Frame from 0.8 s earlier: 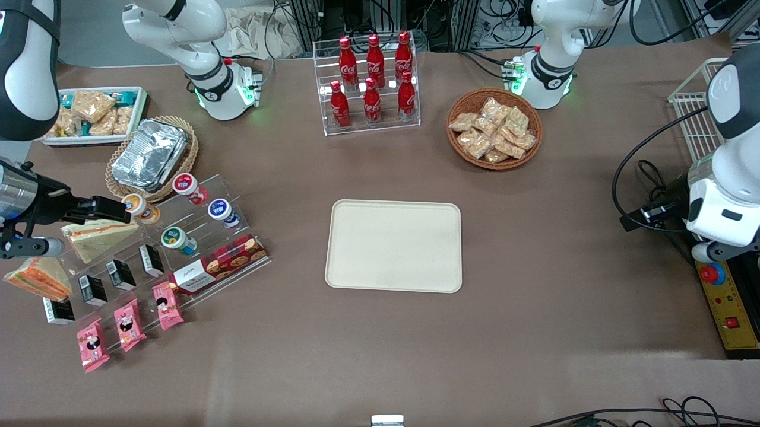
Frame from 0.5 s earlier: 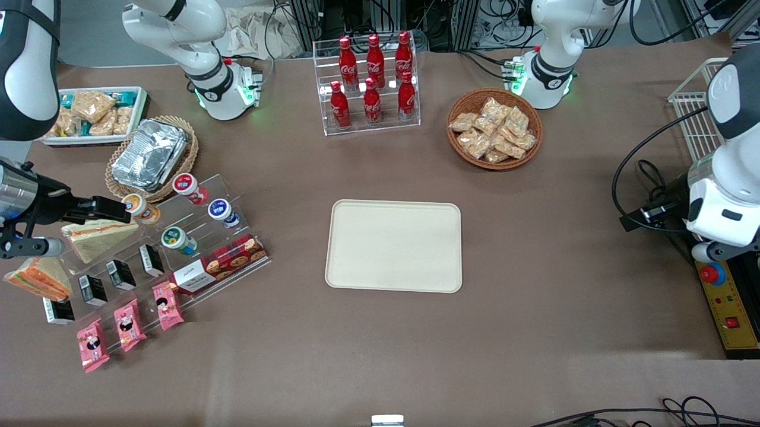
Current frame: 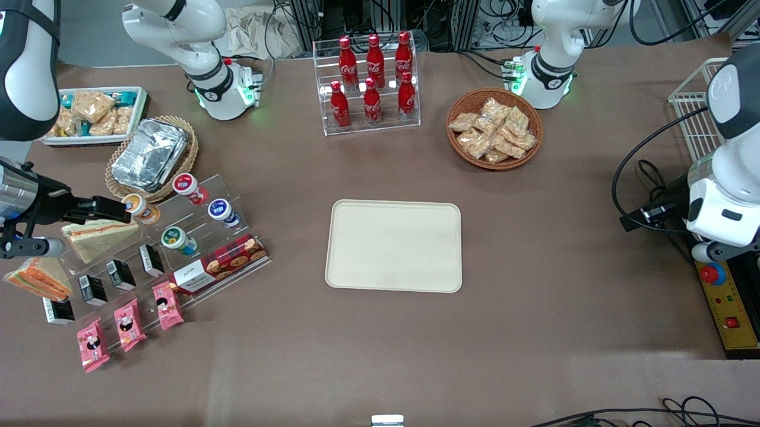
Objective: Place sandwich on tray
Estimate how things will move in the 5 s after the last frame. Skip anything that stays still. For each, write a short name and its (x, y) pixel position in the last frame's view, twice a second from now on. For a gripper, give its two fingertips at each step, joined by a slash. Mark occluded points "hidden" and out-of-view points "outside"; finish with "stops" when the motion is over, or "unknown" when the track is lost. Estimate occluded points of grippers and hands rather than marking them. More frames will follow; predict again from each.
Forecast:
triangular sandwich with orange filling: (40, 276) (40, 276) (40, 276) (40, 276) (40, 276) (40, 276) (41, 276) (53, 271) (33, 260) (68, 256) (153, 252)
gripper: (87, 220)/(128, 219) (74, 219)/(116, 220) (26, 228)/(70, 222) outside/(36, 240) outside/(28, 245) (1, 281)/(42, 259) (19, 283)/(55, 262) (38, 272)/(54, 261) (23, 260)/(34, 253) (26, 255)/(39, 244) (148, 253)/(158, 240)

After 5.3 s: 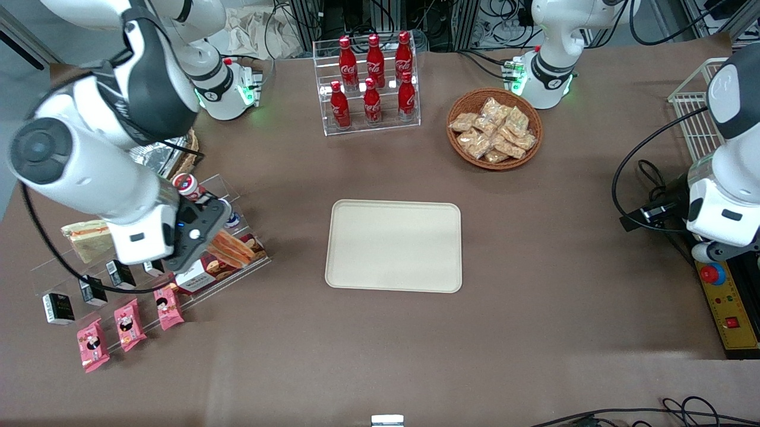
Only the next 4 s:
triangular sandwich with orange filling: (227, 247) (288, 261) (330, 267) (357, 270) (366, 270) stops
gripper: (207, 246)/(217, 233) (266, 260)/(274, 248) (314, 270)/(319, 258) (341, 269)/(346, 258) (356, 277)/(360, 266) (366, 275)/(370, 262) (356, 288)/(368, 257) (265, 298)/(289, 267) (148, 275)/(185, 251)

